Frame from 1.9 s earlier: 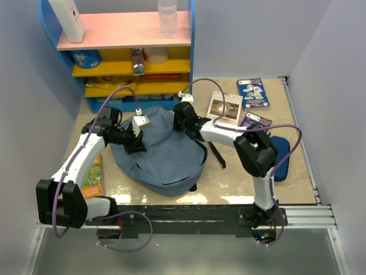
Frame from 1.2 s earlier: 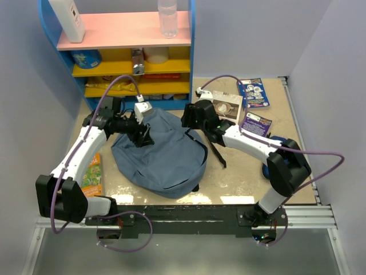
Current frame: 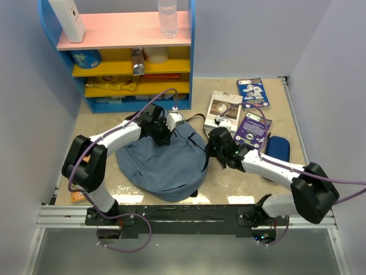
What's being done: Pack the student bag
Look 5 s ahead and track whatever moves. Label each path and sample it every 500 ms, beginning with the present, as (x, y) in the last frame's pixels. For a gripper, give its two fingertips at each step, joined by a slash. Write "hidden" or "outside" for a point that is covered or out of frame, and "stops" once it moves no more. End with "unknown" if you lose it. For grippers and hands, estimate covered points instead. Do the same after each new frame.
blue-grey backpack: (162, 158) (164, 150) (155, 154) (153, 159) (155, 165) (154, 165) (154, 166) (154, 166) (155, 162) (156, 157) (159, 153)
robot's left gripper: (169, 143)/(169, 143) (168, 132)/(168, 132) (159, 136)/(159, 136) (160, 143)/(160, 143) (158, 149)/(158, 149) (159, 149)/(159, 149) (160, 150)/(160, 150) (160, 150)/(160, 150) (160, 149)/(160, 149) (161, 144)/(161, 144) (164, 135)/(164, 135)
robot's right gripper: (206, 148)/(206, 148) (208, 151)/(208, 151) (205, 152)/(211, 152) (188, 139)/(196, 136) (180, 147)/(187, 144) (187, 159)/(194, 154) (185, 160)/(191, 156) (183, 156)/(187, 154) (188, 150)/(188, 150) (195, 153)/(195, 153) (201, 156)/(201, 156)

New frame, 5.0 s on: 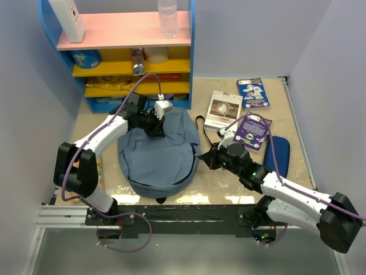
blue-grey backpack: (159, 153) (160, 153) (161, 154) (165, 155) (167, 157) (166, 158) (162, 159) (160, 155) (158, 152) stops
robot's left gripper: (164, 135)/(164, 135) (163, 127)/(169, 140) (190, 134)/(182, 151) (201, 138)/(190, 153) (199, 152)/(196, 155) (196, 147)/(196, 147) (183, 139)/(183, 140) (175, 128)/(175, 129) (171, 123)/(172, 124) (184, 115)/(186, 131) (195, 122)/(188, 138)
robot's right gripper: (201, 156)/(201, 156) (203, 157)/(203, 157) (205, 155)/(205, 155) (205, 156)/(205, 156) (205, 159)/(205, 159) (205, 147)/(205, 147) (203, 135)/(203, 135) (212, 136)/(212, 136) (218, 144)/(218, 144) (211, 140)/(216, 141) (202, 144)/(213, 139)

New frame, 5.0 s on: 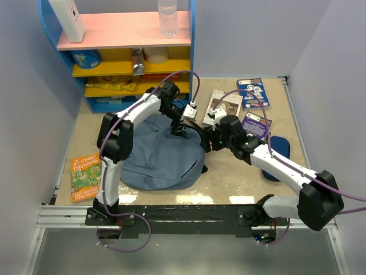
blue-grey backpack: (160, 152) (160, 152) (160, 152) (160, 152) (161, 152) (161, 152) (161, 152) (161, 152) (165, 150) (171, 146) (167, 150)
robot's left gripper: (196, 121)/(189, 138) (200, 127)/(191, 143) (199, 129)/(192, 143) (199, 130)/(192, 142) (198, 132)/(194, 138) (197, 133)/(195, 137) (197, 133)/(195, 137) (197, 133)/(195, 137) (199, 130)/(199, 131) (201, 119)/(201, 119) (196, 119)/(197, 119)
robot's right gripper: (201, 144)/(213, 139) (204, 141)/(212, 137) (204, 144)/(210, 142) (205, 145)/(215, 141) (207, 148)/(217, 144) (207, 149)/(214, 145) (207, 146)/(208, 145) (207, 149)/(209, 147) (211, 145)/(211, 145) (208, 142)/(208, 142) (206, 157)/(206, 157)

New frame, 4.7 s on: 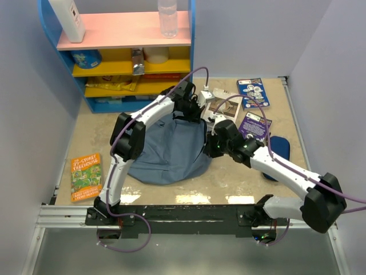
blue-grey backpack: (169, 147) (165, 154) (162, 160) (163, 161) (165, 161) (168, 159) (170, 156) (168, 156) (166, 159) stops
robot's left gripper: (199, 121)/(199, 121) (191, 121)/(191, 121) (179, 111)/(183, 123) (205, 126)/(197, 143) (210, 135)/(204, 144) (207, 135)/(207, 136) (207, 125)/(207, 125) (203, 124)/(203, 125) (199, 128)/(199, 129) (194, 123)/(196, 126) (197, 115)/(197, 130)
robot's right gripper: (204, 151)/(204, 151) (209, 159)/(209, 159) (215, 158)/(215, 158) (214, 154)/(214, 154) (213, 154)/(213, 154) (213, 154)/(213, 154) (216, 155)/(216, 155) (208, 160)/(209, 160) (207, 164)/(207, 164) (207, 161)/(207, 161) (209, 150)/(209, 150)

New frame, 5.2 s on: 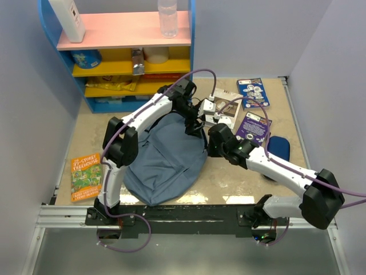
blue-grey backpack: (164, 158) (164, 159) (165, 159) (166, 159) (165, 158) (164, 157) (166, 158) (166, 158) (164, 150) stops
robot's left gripper: (205, 120)/(202, 136) (208, 127)/(205, 139) (208, 132)/(208, 132) (210, 133)/(210, 133) (207, 120)/(208, 136) (150, 108)/(157, 125) (147, 148)/(150, 164) (145, 148)/(151, 164) (145, 124)/(154, 139) (167, 117)/(176, 131) (192, 128)/(202, 142)
robot's right gripper: (209, 149)/(209, 149) (203, 152)/(203, 152) (194, 165)/(194, 165) (183, 178)/(183, 178) (177, 171)/(190, 168) (197, 132)/(213, 131) (210, 133)/(210, 133) (216, 149)/(216, 149) (201, 169)/(201, 169) (194, 158)/(204, 159) (209, 166)/(212, 167)

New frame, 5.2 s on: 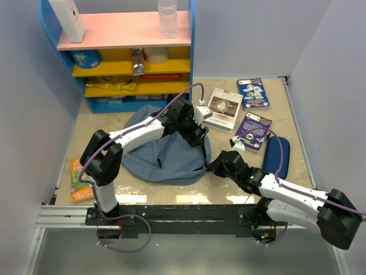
blue-grey backpack: (165, 147) (166, 147) (166, 147) (167, 147) (166, 147) (163, 150) (161, 151) (161, 151) (161, 153) stops
robot's left gripper: (192, 130)/(202, 143) (193, 134)/(204, 147) (194, 142)/(203, 152) (201, 147)/(204, 151) (201, 148)/(201, 148) (178, 134)/(178, 134) (173, 136)/(173, 136) (175, 130)/(175, 130) (172, 137)/(172, 137) (171, 138)/(171, 138) (171, 140)/(171, 140)
robot's right gripper: (210, 165)/(211, 166) (210, 167)/(210, 167) (210, 167)/(210, 167) (210, 167)/(210, 167) (210, 167)/(210, 167) (212, 166)/(212, 166) (215, 154)/(217, 155) (232, 112)/(243, 119) (234, 112)/(240, 116) (239, 104)/(247, 110) (273, 125)/(286, 138)

